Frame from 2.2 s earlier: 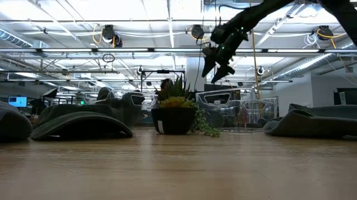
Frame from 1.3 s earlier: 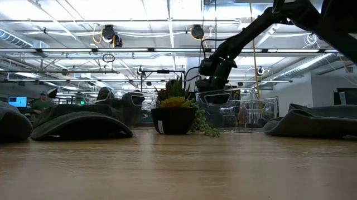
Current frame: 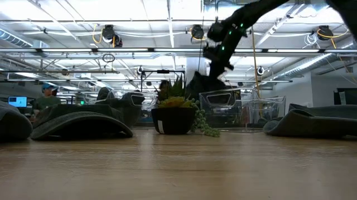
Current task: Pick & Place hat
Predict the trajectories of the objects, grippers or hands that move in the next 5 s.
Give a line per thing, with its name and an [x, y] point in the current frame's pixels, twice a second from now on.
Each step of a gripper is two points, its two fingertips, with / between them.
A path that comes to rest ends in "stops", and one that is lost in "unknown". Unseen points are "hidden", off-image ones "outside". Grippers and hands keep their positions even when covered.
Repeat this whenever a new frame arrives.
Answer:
dark green baseball cap: [208, 90] [202, 50] [203, 25] [204, 0] hidden hidden hidden hidden hidden hidden [120, 0]
robot's right gripper: [209, 83]/[209, 83] [214, 45]/[214, 45] outside outside outside outside outside outside outside outside outside

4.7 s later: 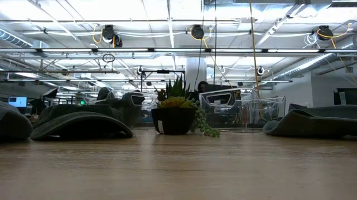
dark green baseball cap: hidden [120, 0] hidden [146, 0] [133, 5] [144, 8] [133, 28] [125, 53] [113, 69] [106, 76] [107, 79]
robot's left gripper: outside outside outside outside outside outside outside [124, 26]/[124, 26] [115, 41]/[115, 41] [115, 48]/[115, 47] [113, 54]/[113, 53]

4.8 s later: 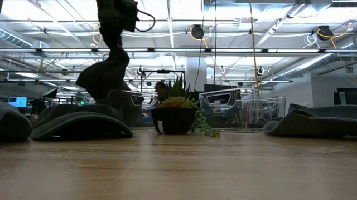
dark green baseball cap: [105, 79] [111, 79] [112, 82] [109, 89] stops
robot's left gripper: [115, 56]/[115, 55] [109, 49]/[109, 49] [108, 65]/[108, 65] [107, 75]/[108, 74] [119, 51]/[122, 48] [127, 12]/[131, 3] outside outside outside outside outside

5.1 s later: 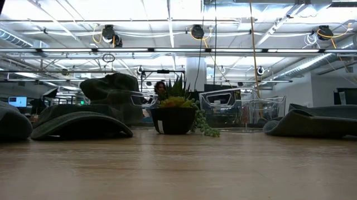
dark green baseball cap: [82, 122] [82, 122] [82, 122] [85, 122] [91, 122] [95, 122] stops
robot's left gripper: [110, 2]/outside [84, 52]/[86, 52] [51, 109]/[51, 123] [64, 123]/[67, 134] [82, 129]/[83, 131] [79, 133]/[79, 133] [62, 99]/[68, 103] [75, 45]/[97, 42] [97, 51]/[114, 48] [102, 63]/[114, 62] [106, 72]/[126, 80]

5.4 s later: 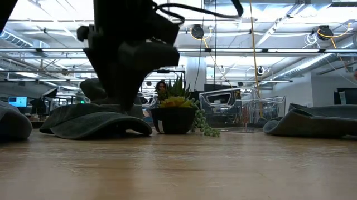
dark green baseball cap: [94, 122] [93, 121] [90, 122] [108, 91] [126, 60] [149, 30] [171, 4] [162, 0] [160, 0] [175, 1] [189, 1]
robot's left gripper: [109, 95]/[122, 109] [102, 116]/[107, 131] [99, 121]/[100, 122] [99, 42]/[99, 42] outside outside outside outside outside outside outside

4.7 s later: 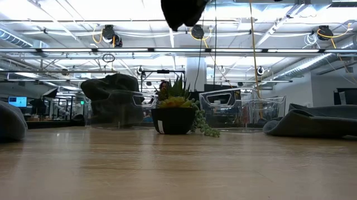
dark green baseball cap: [183, 1] [193, 1] [196, 0] [202, 0] [203, 0] [202, 0] [202, 0] [200, 0] stops

